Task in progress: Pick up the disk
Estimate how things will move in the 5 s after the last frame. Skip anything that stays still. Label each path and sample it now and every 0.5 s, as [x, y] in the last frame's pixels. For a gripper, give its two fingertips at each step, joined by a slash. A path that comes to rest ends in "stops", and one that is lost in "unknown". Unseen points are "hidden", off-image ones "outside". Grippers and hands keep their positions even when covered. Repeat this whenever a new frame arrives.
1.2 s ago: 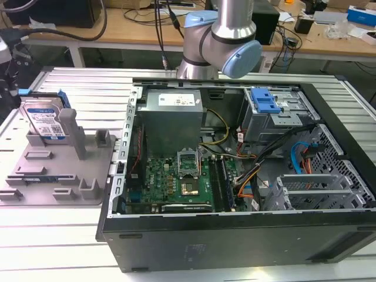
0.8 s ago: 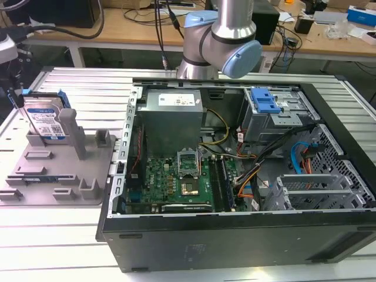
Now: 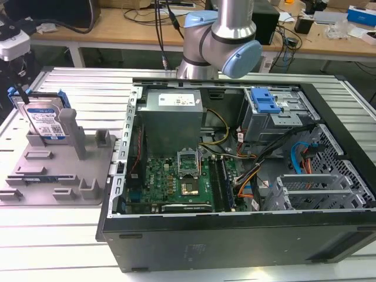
gripper: [23, 95]/outside [24, 91]/[1, 99] [29, 84]/[7, 92] [31, 81]/[10, 89] [30, 81]/[10, 90] [28, 81]/[11, 91] [28, 80]/[12, 90] [28, 79]/[13, 89] [28, 78]/[16, 89] [31, 75]/[19, 85] [32, 73]/[21, 83]

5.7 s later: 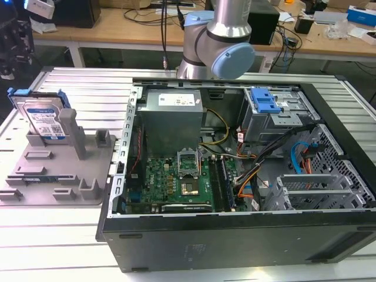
gripper: [26, 71]/[15, 81] [23, 72]/[12, 82] [22, 73]/[13, 83] [22, 73]/[12, 83] [22, 74]/[12, 84] [22, 75]/[12, 85] [22, 76]/[13, 86] [23, 78]/[14, 88] [24, 80]/[16, 90] [25, 81]/[17, 91] [26, 82]/[17, 92]

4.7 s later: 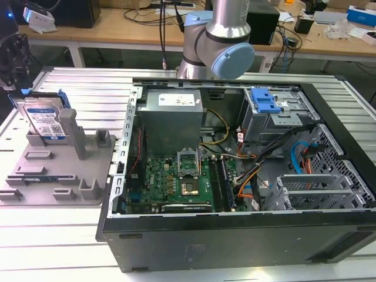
gripper: [25, 81]/[17, 91] [26, 83]/[17, 93] [26, 84]/[18, 94] [27, 86]/[19, 97] [29, 88]/[21, 98] stops

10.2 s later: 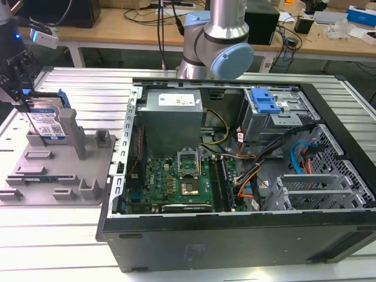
hard disk in blue caddy: [43, 116] [43, 116] [43, 116] [43, 116] [43, 116] [43, 116] [43, 116] [43, 115] [42, 113] [40, 108] [35, 96]
gripper: [31, 95]/[24, 105] [31, 96]/[24, 105] [31, 97]/[25, 105] [31, 97]/[25, 105] [31, 98]/[25, 105] [31, 98]/[25, 105] [31, 98]/[25, 105] [30, 97]/[25, 104] [29, 94]/[23, 101] [26, 88]/[20, 96] [20, 78]/[14, 85]

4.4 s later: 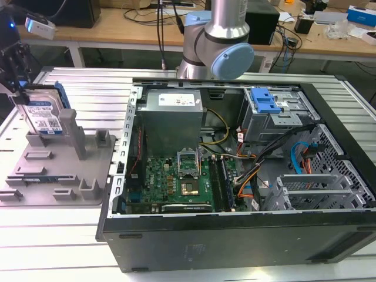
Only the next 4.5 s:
hard disk in blue caddy: [41, 110] [36, 98] [31, 87] [26, 75] [21, 63] [15, 50] [9, 37] [3, 20] [1, 14] [0, 11]
gripper: [27, 90]/[21, 97] [22, 81]/[16, 88] [11, 60]/[4, 67] [4, 46]/outside outside outside outside outside outside outside

